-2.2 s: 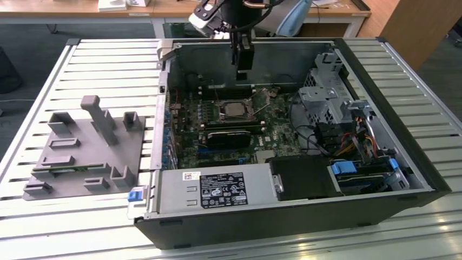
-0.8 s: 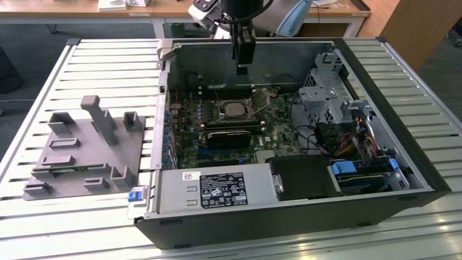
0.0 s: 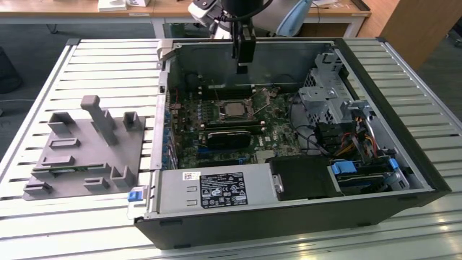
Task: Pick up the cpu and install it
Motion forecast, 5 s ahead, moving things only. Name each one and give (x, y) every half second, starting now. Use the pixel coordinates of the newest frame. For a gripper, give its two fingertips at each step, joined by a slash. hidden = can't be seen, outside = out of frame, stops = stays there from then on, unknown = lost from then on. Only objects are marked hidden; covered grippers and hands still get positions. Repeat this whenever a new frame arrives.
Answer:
gripper: (241, 77)/(237, 63) (241, 77)/(237, 62) (241, 78)/(237, 63) (241, 77)/(238, 66) (240, 75)/(238, 69) (239, 72)/(239, 72) stops

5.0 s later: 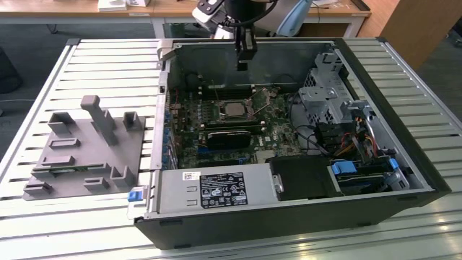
gripper: (241, 74)/(241, 74) (243, 74)/(243, 74) (244, 74)/(244, 74) (245, 74)/(245, 74) (246, 75)/(246, 75) (246, 75)/(246, 75) (248, 75)/(248, 75) stops

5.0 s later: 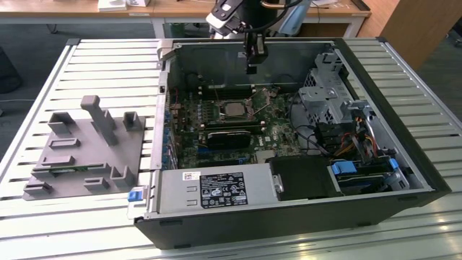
gripper: (251, 77)/(251, 77) (251, 79)/(251, 79) (251, 80)/(251, 80) (253, 81)/(253, 81) (253, 84)/(253, 84) (257, 88)/(257, 87) (259, 87)/(259, 87) (268, 87)/(268, 87) (270, 87)/(270, 87) (272, 87)/(272, 87) (274, 87)/(274, 87)

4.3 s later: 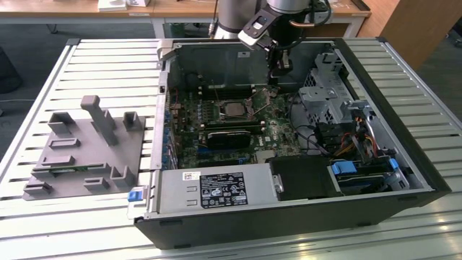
gripper: (271, 87)/(271, 87) (273, 87)/(273, 87) (275, 87)/(275, 87) (277, 87)/(277, 86) (278, 87)/(278, 86) (280, 86)/(280, 86) stops

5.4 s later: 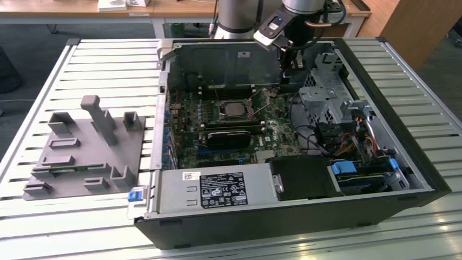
metal CPU socket retention plate: (259, 103) (259, 103) (259, 103) (259, 103) (259, 103) (259, 103) (256, 102) (251, 101) (242, 102) (235, 109) (235, 109)
gripper: (283, 86)/(283, 86) (282, 89)/(282, 88) (281, 91)/(281, 91) (280, 94)/(280, 94) (279, 97)/(279, 97) (276, 98)/(276, 98) (271, 99)/(271, 99) (263, 99)/(263, 99) (254, 100)/(254, 100) (249, 102)/(249, 102) (247, 104)/(247, 104)

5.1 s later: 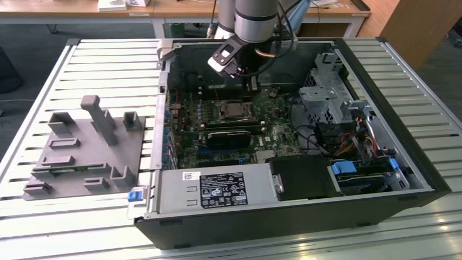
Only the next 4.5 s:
gripper: (246, 104)/(246, 104) (240, 105)/(240, 105) (233, 107)/(233, 107) (230, 109)/(230, 109) stops

